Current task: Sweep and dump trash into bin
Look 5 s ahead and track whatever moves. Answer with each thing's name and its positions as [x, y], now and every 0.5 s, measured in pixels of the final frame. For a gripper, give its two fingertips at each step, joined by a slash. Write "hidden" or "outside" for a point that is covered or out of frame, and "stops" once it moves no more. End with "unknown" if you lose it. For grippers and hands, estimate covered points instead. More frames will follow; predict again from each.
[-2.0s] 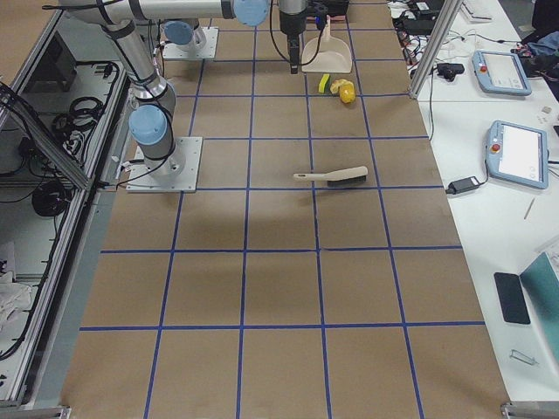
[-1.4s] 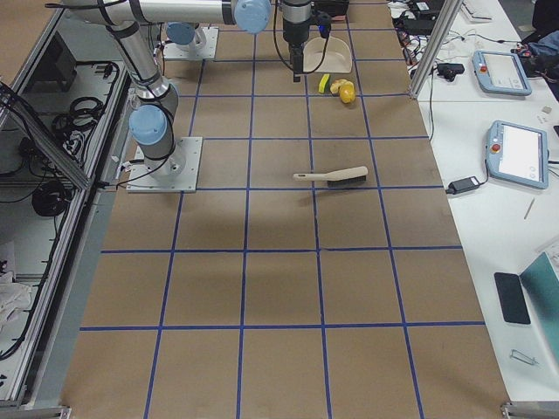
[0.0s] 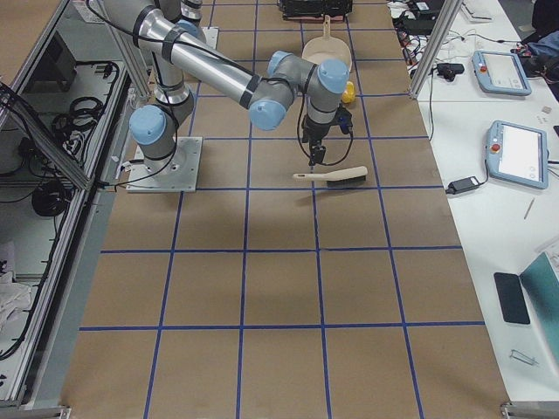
cream hand brush with black bristles: [335, 176] [335, 176] [335, 176] [335, 176] [335, 176] [335, 176] [336, 172] [337, 168] [339, 160] [344, 133] [339, 111]
robot's left gripper: [342, 24]/[324, 24] [338, 27]/[320, 26] [334, 29]/[317, 28] stops
robot's right gripper: [305, 146]/[311, 167] [304, 159]/[311, 179] [304, 166]/[311, 186] [303, 169]/[309, 187] [303, 172]/[308, 186] [304, 174]/[307, 185] [305, 176]/[307, 182] [306, 175]/[308, 181] [309, 156]/[310, 162] [316, 126]/[317, 132] [312, 106]/[312, 111]

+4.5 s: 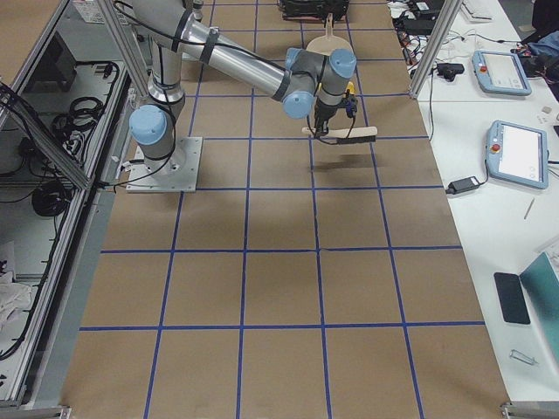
cream hand brush with black bristles: [344, 134] [339, 113] [336, 104] [331, 98] [325, 89] [323, 75] [324, 65] [324, 56] [324, 50] [329, 59] [344, 88]
beige dustpan: [329, 53] [330, 55] [331, 57] [332, 58] [332, 58] [332, 58] [332, 58] [332, 58] [332, 58] [333, 52] [336, 33]
yellow-green sponge: hidden hidden hidden [324, 82] [325, 79] [322, 69] [322, 66] [322, 63] [321, 62] [321, 62] hidden
pale bread piece: hidden [339, 85] [339, 85] [339, 83] [339, 79] [340, 67] [340, 64] [341, 61] [341, 59] [341, 59] hidden
yellow potato-shaped lump: [347, 93] [347, 93] [347, 92] [346, 88] [346, 83] [346, 70] [342, 67] [338, 65] [336, 64] [336, 64] hidden
robot's left gripper: [332, 29]/[325, 29] [332, 30]/[326, 30] [333, 33]/[327, 33] [334, 34]/[328, 34] [334, 34]/[328, 34] [334, 34]/[328, 34] [334, 34]/[328, 34] [334, 34]/[328, 33] [334, 33]/[328, 33] [335, 29]/[329, 29] [334, 15]/[328, 15]
robot's right gripper: [316, 128]/[316, 134] [312, 107]/[312, 112] [309, 98]/[309, 103] [305, 93]/[305, 98] [299, 83]/[298, 88] [298, 68]/[298, 72] [295, 54]/[294, 58] [296, 42]/[295, 47] [299, 37]/[297, 41] [303, 45]/[302, 49] [314, 73]/[313, 78]

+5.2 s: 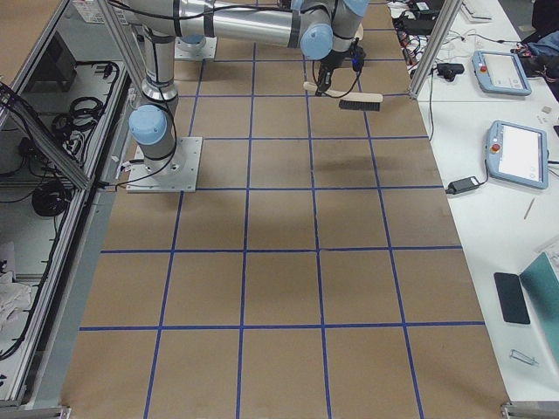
cream hand brush with black bristles: [348, 98] [348, 143] [342, 164] [342, 170] [343, 172] [344, 173] [343, 174] [340, 175] stops
beige dustpan: [337, 26] [334, 7] hidden hidden hidden hidden hidden hidden hidden hidden hidden
robot's left gripper: [334, 6]/[327, 6] outside outside outside outside outside outside outside outside outside outside
robot's right gripper: [317, 86]/[317, 91] [318, 130]/[318, 136] [311, 160]/[310, 165] [310, 163]/[310, 169] [314, 167]/[315, 173] [314, 168]/[315, 174] [314, 169]/[314, 175] [314, 167]/[314, 178] [317, 163]/[318, 182] [323, 155]/[325, 175] [319, 130]/[321, 150]

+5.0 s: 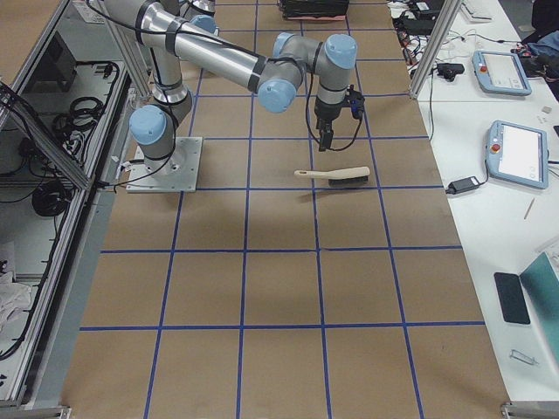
beige dustpan: hidden hidden hidden hidden hidden [346, 12] [340, 24] [332, 42] [328, 51] stops
robot's left gripper: outside outside outside outside outside outside [339, 5]/[332, 4] [335, 20]/[329, 19] [334, 26]/[327, 25] stops
robot's right gripper: [318, 128]/[321, 149] [317, 111]/[320, 131] [314, 86]/[317, 104] [306, 72]/[309, 90] stops

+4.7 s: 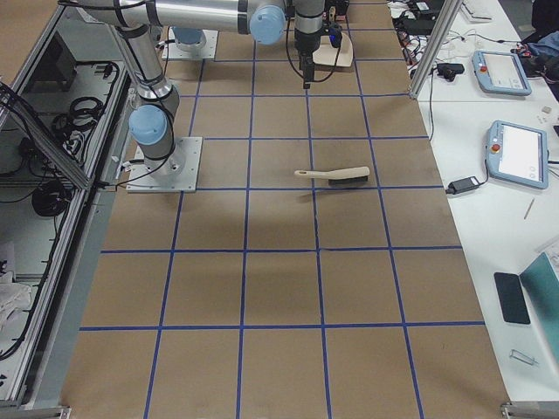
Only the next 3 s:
robot's left gripper: [334, 24]/[327, 23] [334, 25]/[328, 25] [338, 24]/[325, 22] [341, 20]/[326, 19] [344, 14]/[328, 16] outside/[323, 4] outside

